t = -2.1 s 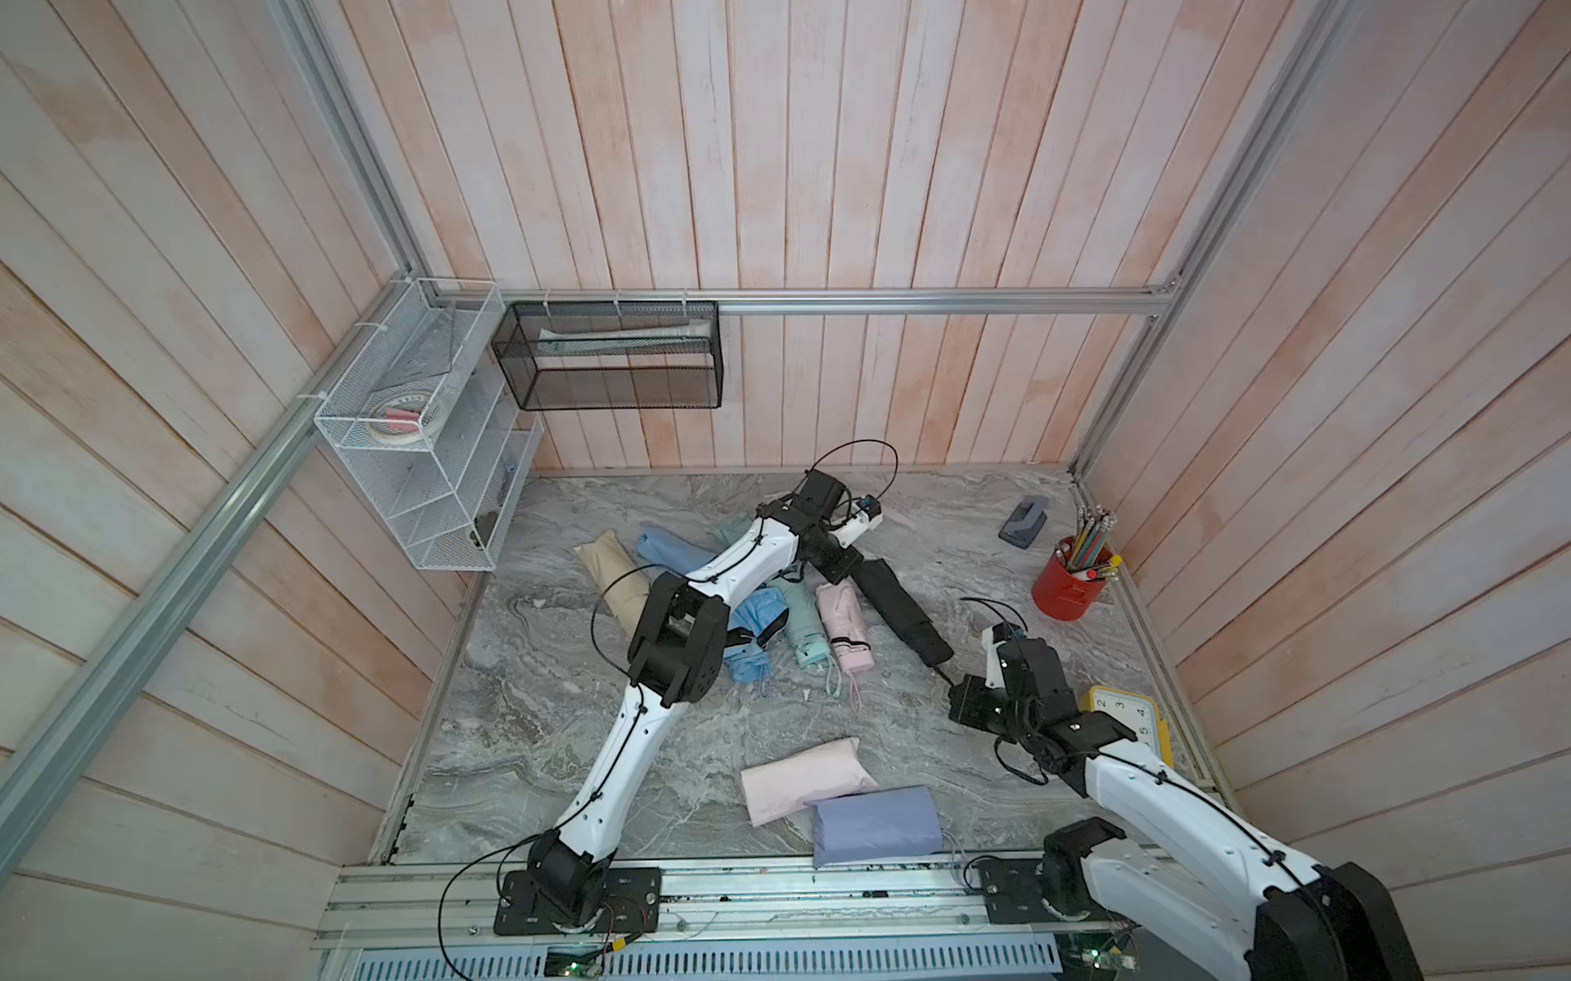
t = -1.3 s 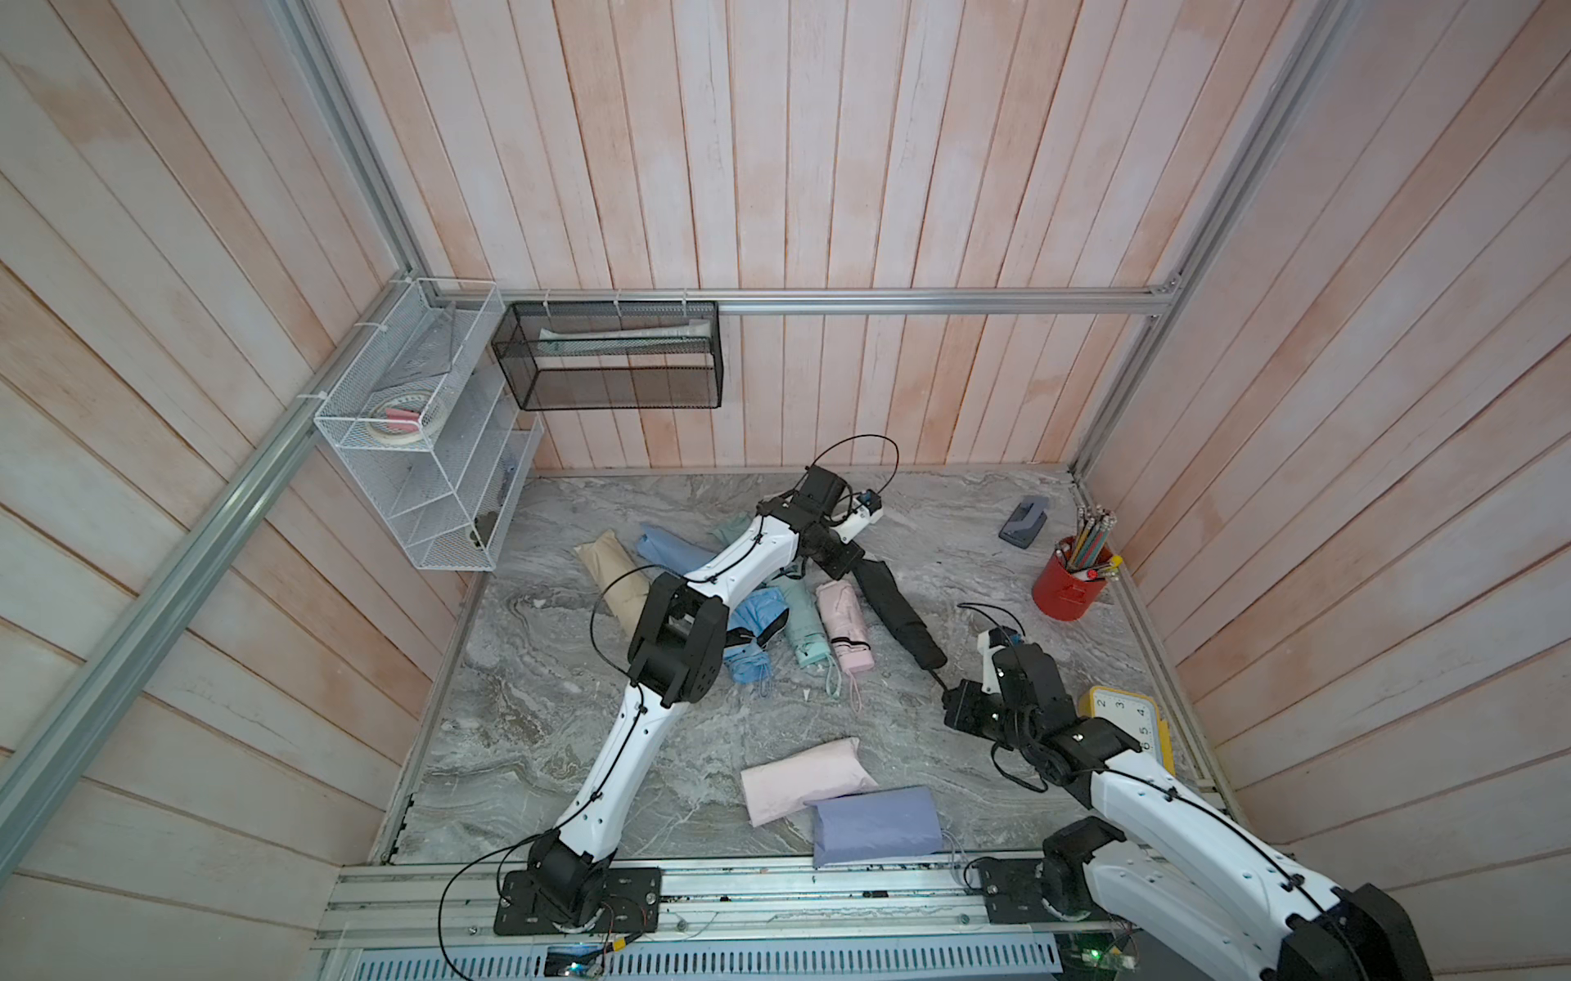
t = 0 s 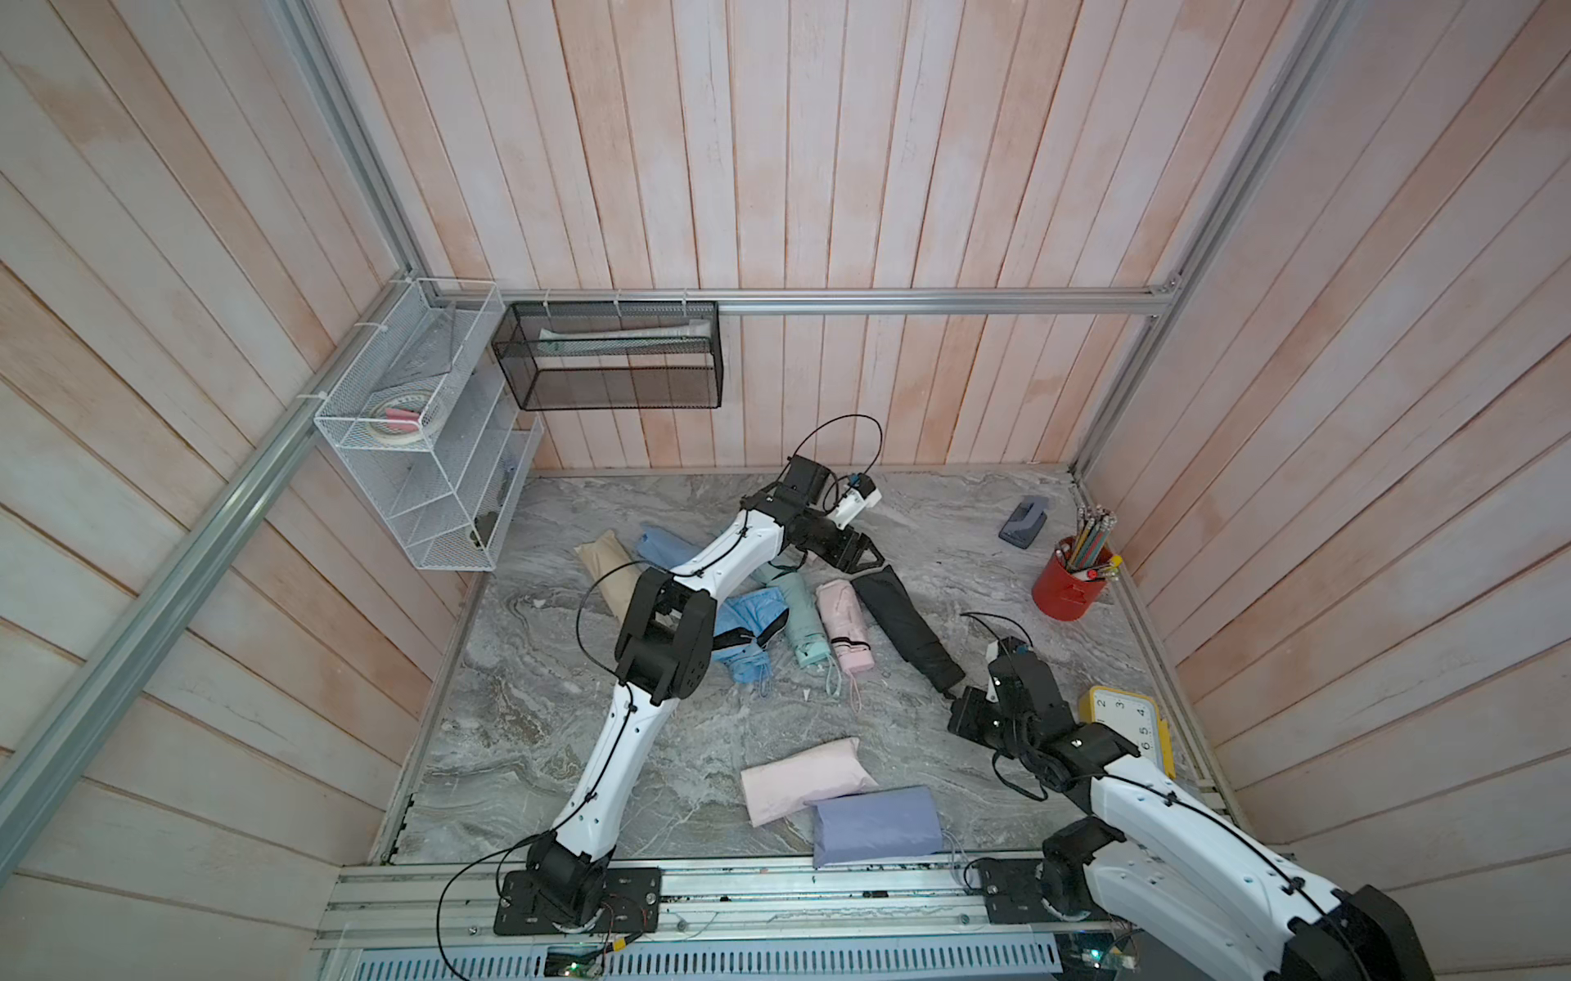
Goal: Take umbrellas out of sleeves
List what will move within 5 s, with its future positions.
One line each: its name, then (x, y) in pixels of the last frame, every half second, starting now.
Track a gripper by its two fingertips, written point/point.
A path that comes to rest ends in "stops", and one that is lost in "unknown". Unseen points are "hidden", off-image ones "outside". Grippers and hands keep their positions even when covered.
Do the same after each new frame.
black umbrella sleeve: (891, 601) (891, 601) (891, 601) (891, 600) (889, 595) (889, 589) (886, 586) (884, 584) (878, 581) stops
robot's left gripper: (862, 548)/(882, 561) (859, 563)/(883, 575) (876, 585)/(887, 590) (879, 583)/(879, 583) (885, 578)/(886, 578) (877, 567)/(877, 567) (874, 565)/(874, 566) (872, 565)/(872, 565) (869, 557)/(870, 558) stops

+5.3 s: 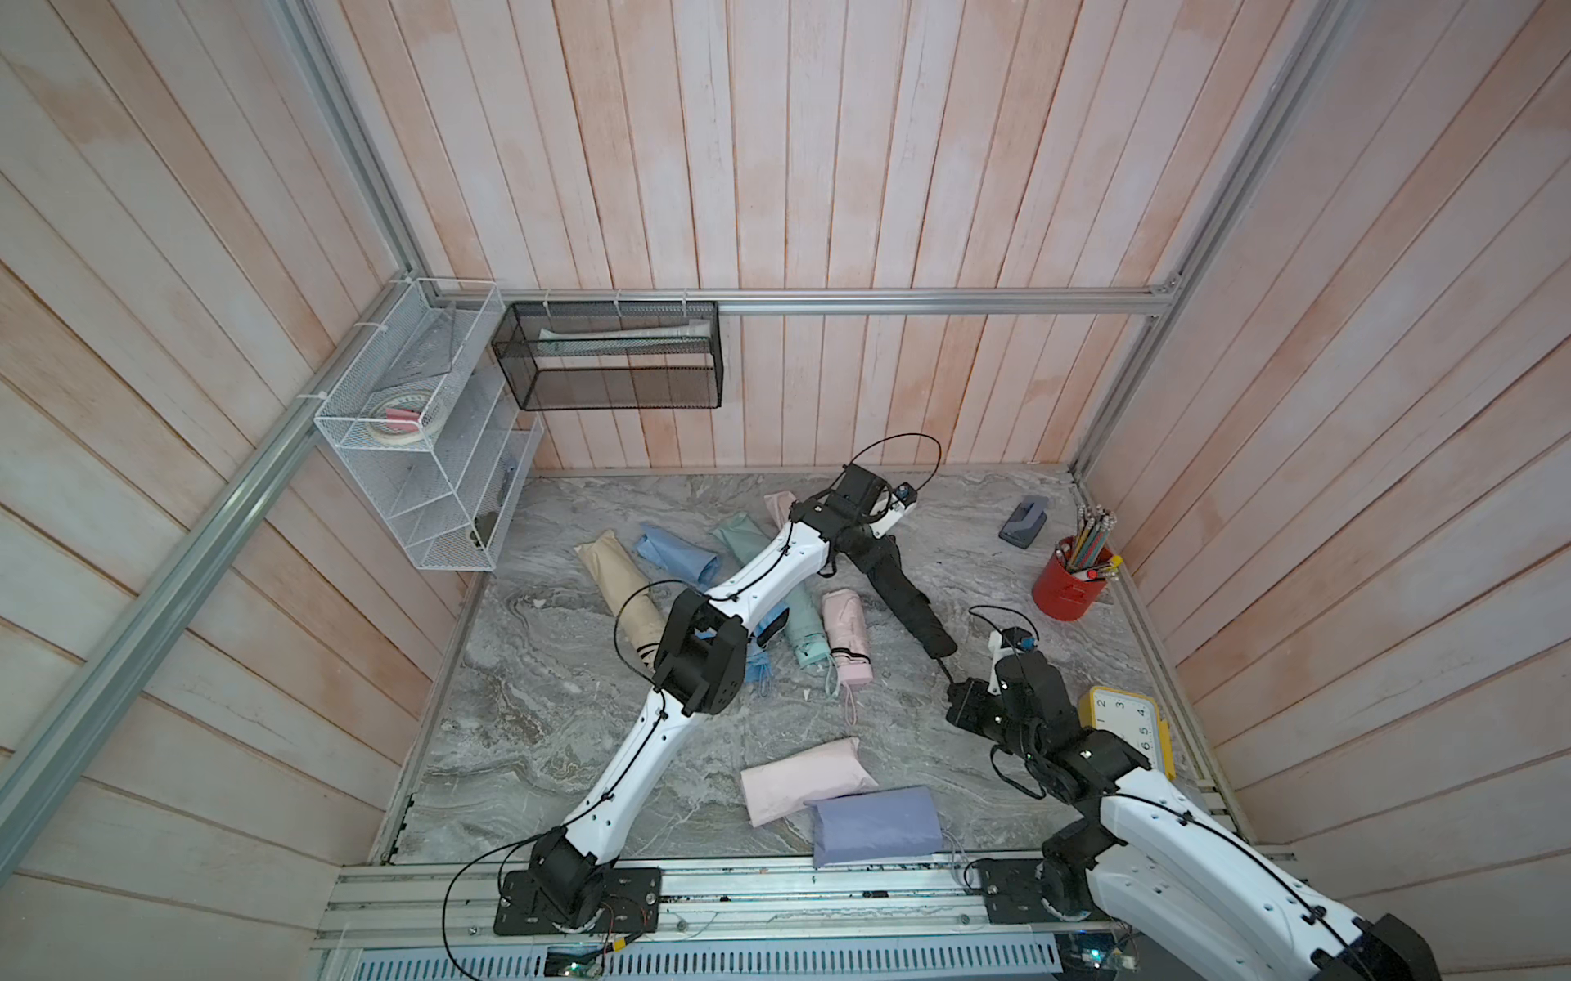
black folded umbrella: (916, 613) (922, 611) (916, 616) (912, 626) (916, 630) (916, 630) (916, 630) (916, 630) (906, 626) (909, 645) (911, 650)
robot's left gripper: (875, 542)/(875, 542) (877, 542)/(877, 542) (869, 553)/(869, 553) (843, 535)/(866, 554) (866, 510)/(892, 531) (877, 536)/(900, 553) (867, 553)/(894, 572) (876, 568)/(876, 568) (875, 554)/(875, 555) (855, 508)/(856, 508) (853, 508)/(876, 529)
robot's right gripper: (951, 690)/(951, 690) (964, 680)/(965, 680) (951, 691)/(951, 692) (958, 699)/(959, 699) (955, 703)/(955, 704) (953, 704)/(954, 704) (953, 703)/(953, 703) (953, 702)/(953, 702) (939, 704)/(940, 704) (936, 727)/(937, 727) (947, 717)/(947, 717)

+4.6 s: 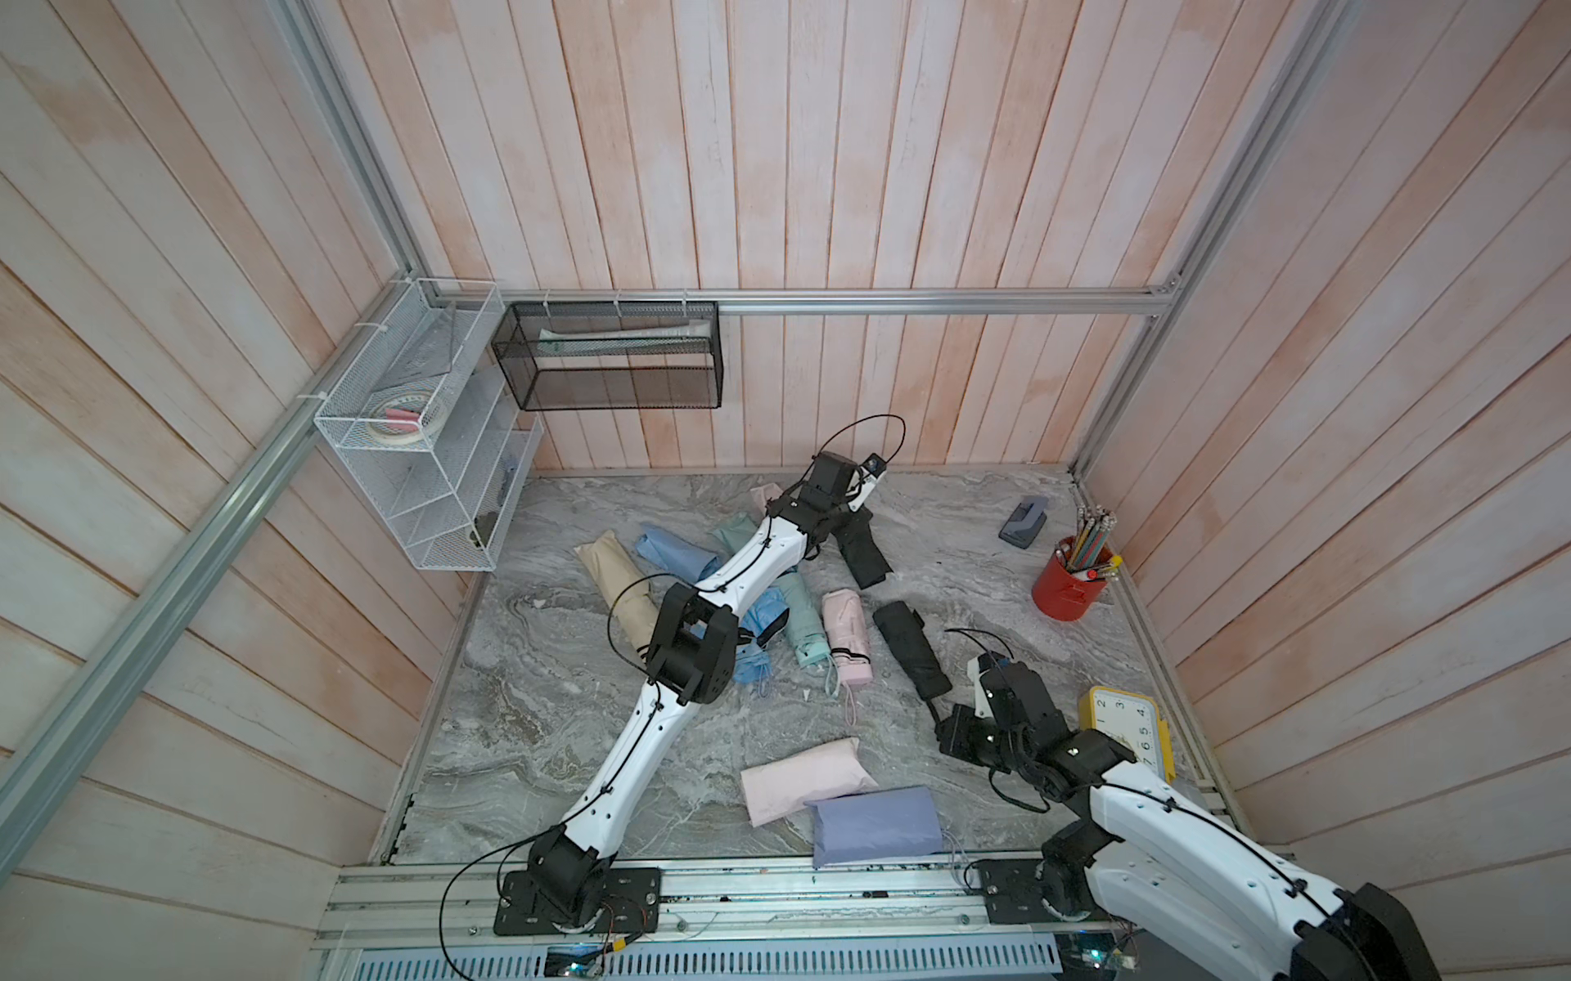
pink umbrella sleeve: (805, 780) (805, 780) (805, 780) (802, 781) (796, 783) (792, 784) (789, 785) (779, 792) (767, 794) stops
robot's left gripper: (857, 507)/(857, 508) (851, 506)/(876, 528) (832, 483)/(865, 503) (799, 587)/(826, 599) (772, 655)/(793, 661) (760, 650)/(782, 656) (754, 664)/(777, 670) (752, 678)/(775, 682) (750, 677)/(772, 681) (752, 717)/(777, 719) (746, 768)/(774, 767)
robot's right gripper: (938, 728)/(938, 728) (947, 709)/(950, 710) (927, 693)/(940, 695) (852, 739)/(866, 734) (824, 753)/(836, 749) (765, 663)/(775, 660) (826, 746)/(837, 740) (825, 783)/(836, 778) (799, 704)/(811, 702) (802, 742)/(817, 737) (787, 760)/(802, 757)

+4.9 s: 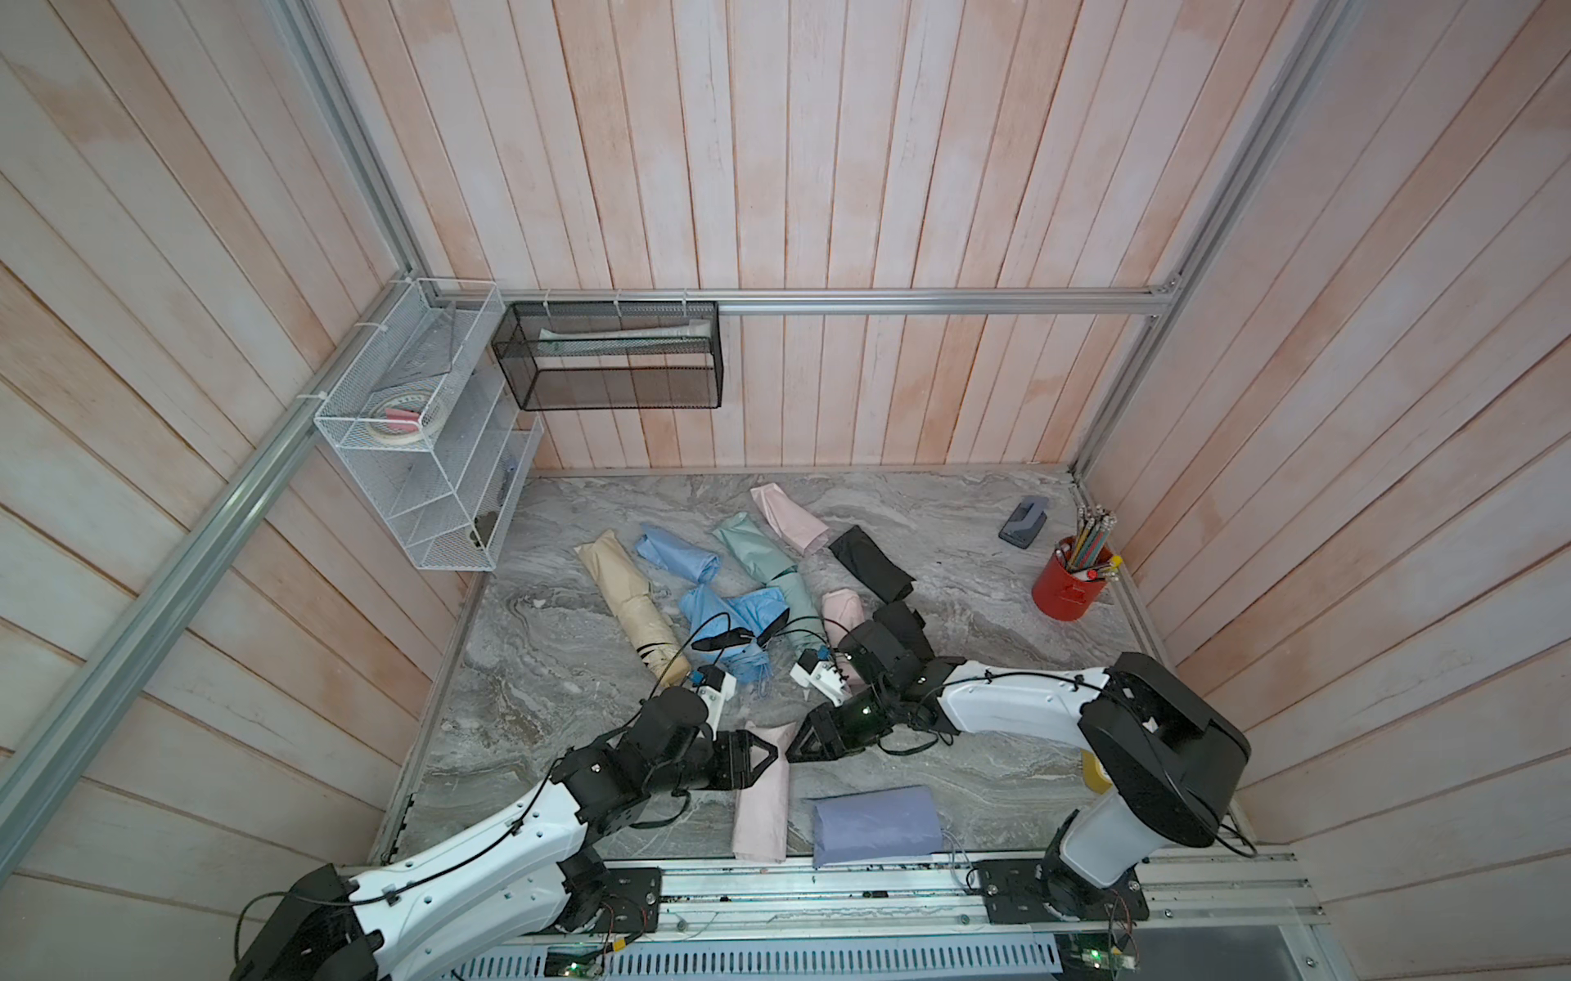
pink umbrella sleeve: (763, 792) (763, 792) (772, 766) (780, 739) (781, 728) (777, 726) (782, 724) stops
robot's left gripper: (749, 755)/(776, 754) (732, 803)/(759, 800) (744, 787)/(765, 784) (756, 729)/(777, 725) (758, 726)/(781, 722) (758, 761)/(783, 758) (782, 750)/(805, 749) (747, 720)/(776, 720) (731, 670)/(762, 670) (742, 685)/(754, 685) (747, 686)/(747, 686)
robot's right gripper: (787, 758)/(802, 755) (780, 758)/(796, 757) (758, 713)/(772, 714) (771, 634)/(784, 635) (829, 724)/(843, 724) (794, 710)/(809, 713) (761, 661)/(776, 659) (843, 729)/(857, 722) stops

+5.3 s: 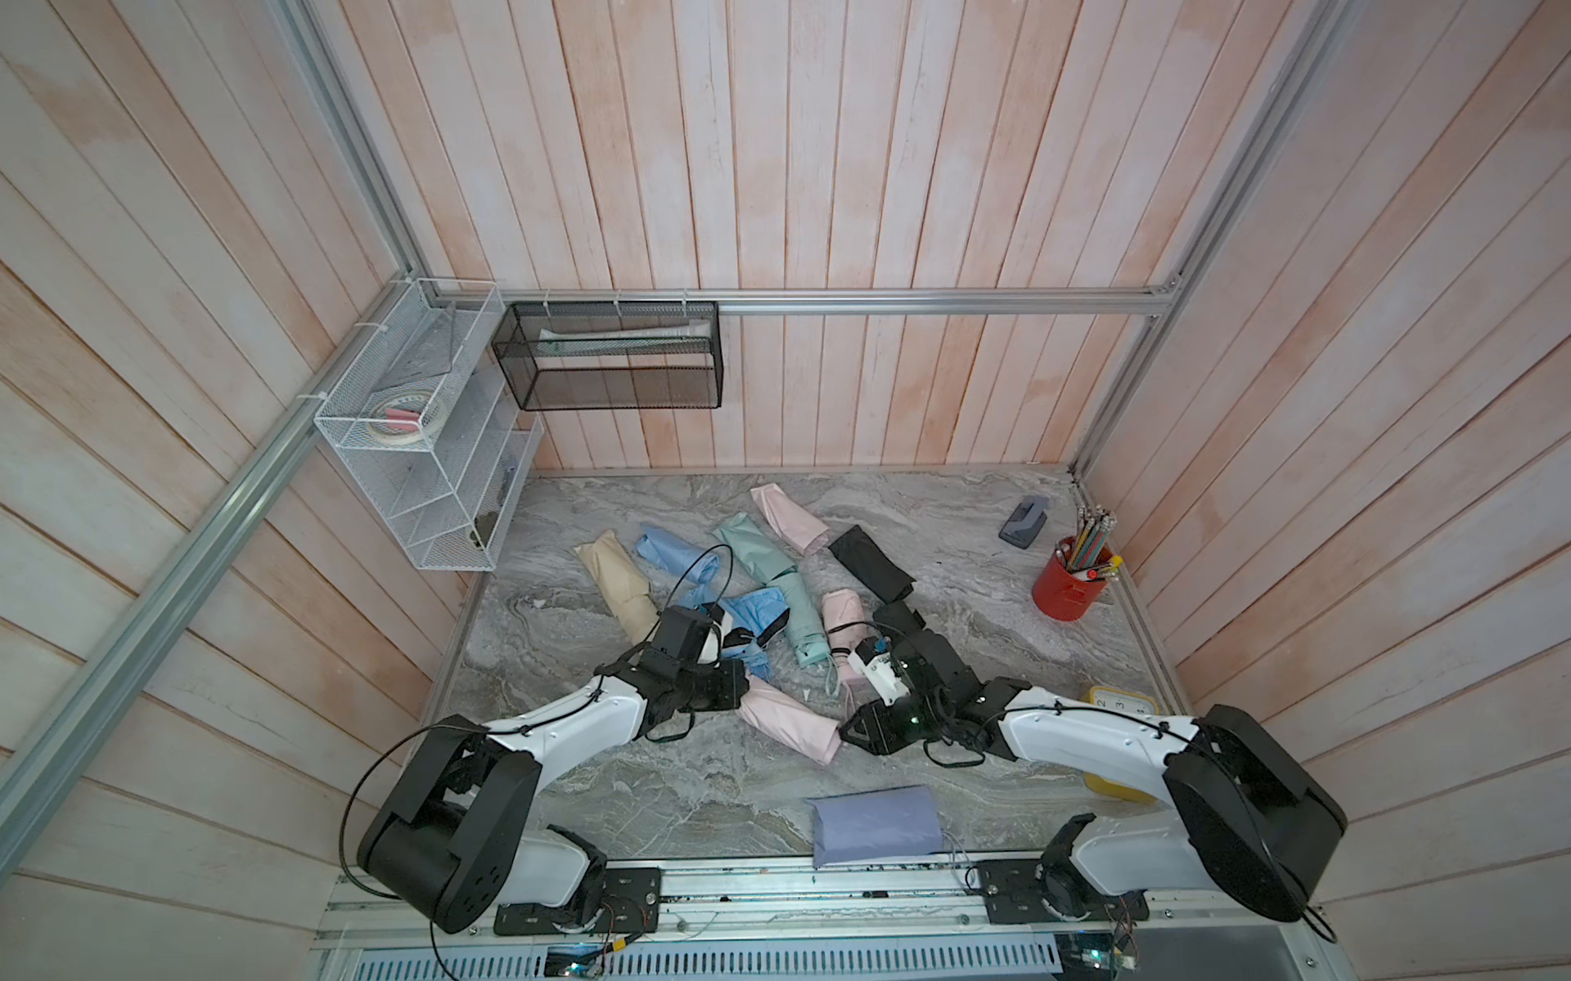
robot's right gripper: (841, 734)/(854, 728) (838, 733)/(845, 731) (842, 738)/(851, 739) (842, 745)/(849, 751) (847, 737)/(853, 745) (845, 731)/(848, 737) (847, 734)/(848, 734) (865, 722)/(865, 722) (877, 732)/(877, 733) stops

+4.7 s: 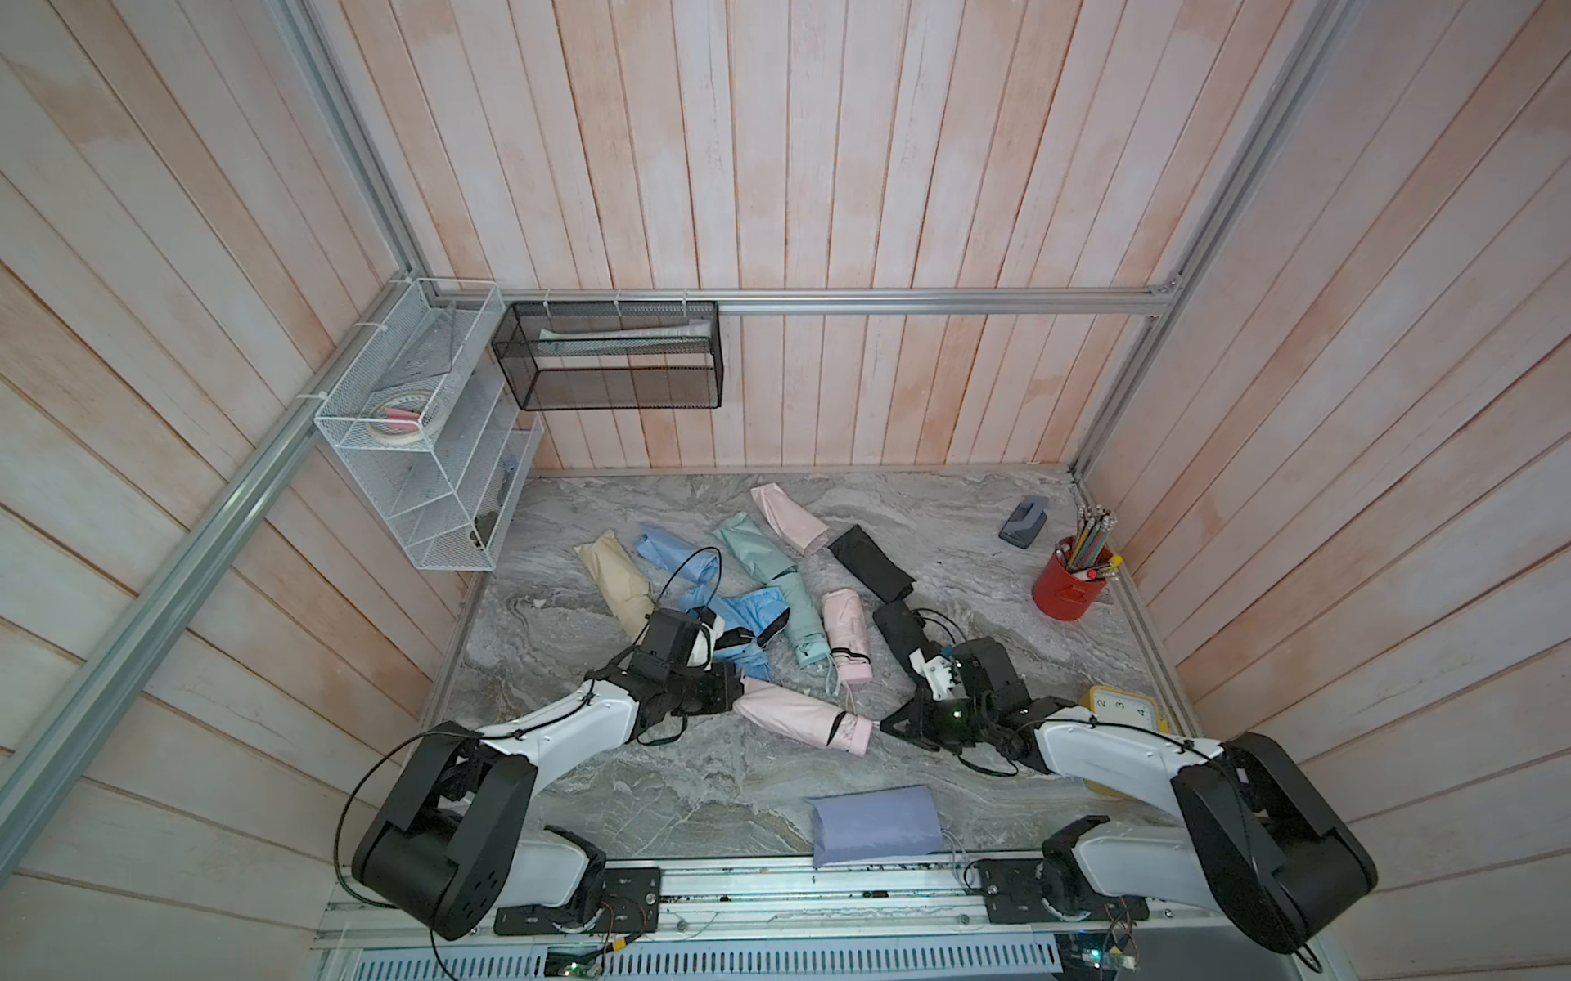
robot's left gripper: (740, 690)/(741, 690) (737, 688)/(738, 688) (723, 685)/(743, 681) (723, 718)/(741, 711) (720, 718)/(736, 711) (720, 719)/(736, 712) (720, 709)/(732, 704) (728, 705)/(728, 704) (725, 698)/(726, 698) stops

